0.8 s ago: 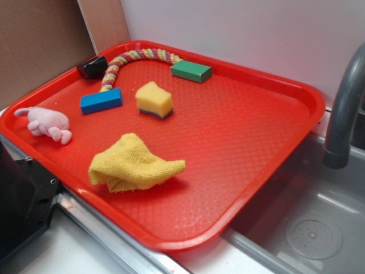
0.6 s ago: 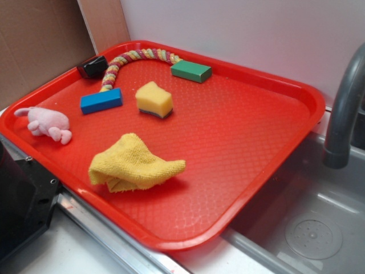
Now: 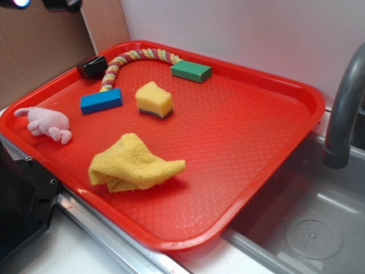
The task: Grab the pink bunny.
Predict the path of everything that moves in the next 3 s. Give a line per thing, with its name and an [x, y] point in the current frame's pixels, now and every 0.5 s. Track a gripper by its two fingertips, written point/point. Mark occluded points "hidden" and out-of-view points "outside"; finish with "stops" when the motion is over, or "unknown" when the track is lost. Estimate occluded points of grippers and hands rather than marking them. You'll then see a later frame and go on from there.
pink plush bunny: [47, 123] [46, 124] [44, 126] [42, 127] [44, 129] [59, 134] [71, 96]
robot's right gripper: [30, 12]/[71, 15] [23, 52]/[70, 41] [12, 85]/[58, 73] [6, 125]/[52, 115] [23, 126]/[63, 120] [49, 126]/[72, 124] [87, 103]/[104, 103]

